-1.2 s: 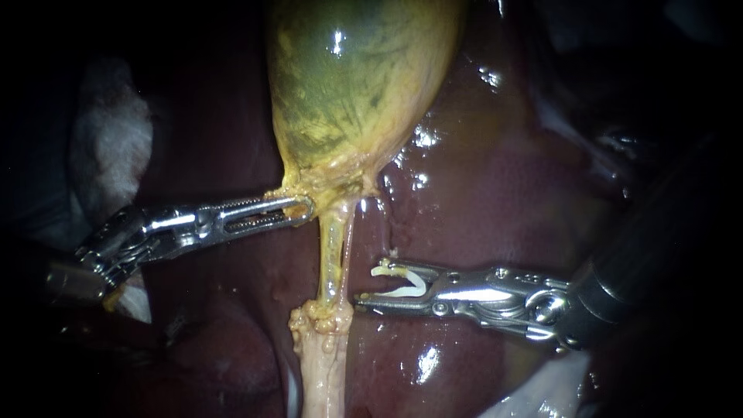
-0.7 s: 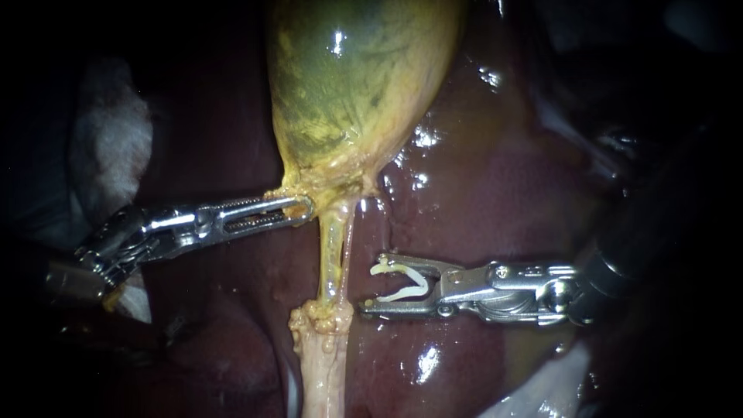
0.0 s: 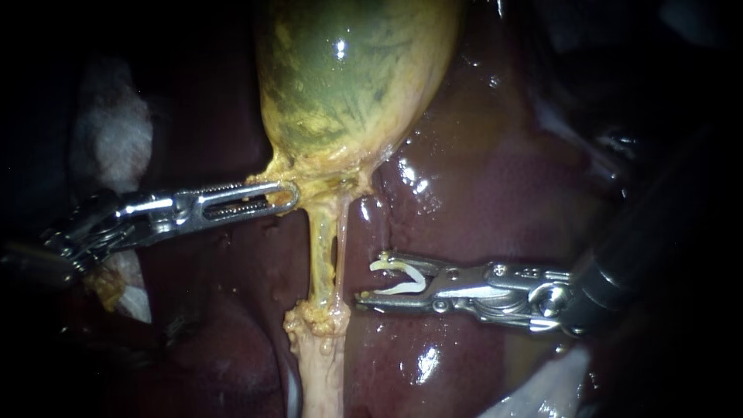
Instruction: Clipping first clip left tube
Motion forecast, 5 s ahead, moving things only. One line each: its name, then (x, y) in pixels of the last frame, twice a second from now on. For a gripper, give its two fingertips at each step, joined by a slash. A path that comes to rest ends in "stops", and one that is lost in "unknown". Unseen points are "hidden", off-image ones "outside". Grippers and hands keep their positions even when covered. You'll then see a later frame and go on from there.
white surgical clip: (398, 278) (380, 280) (361, 282) (342, 284) (326, 285) (318, 288) stops
right gripper: (380, 255)/(354, 301) (361, 259)/(336, 302) (343, 262)/(317, 303) (325, 265)/(298, 304) (315, 265)/(284, 304) (305, 268)/(278, 306) (305, 270)/(278, 304) (303, 275)/(284, 300) (297, 279)/(285, 295) (292, 281)/(285, 294) (290, 282)/(286, 294)

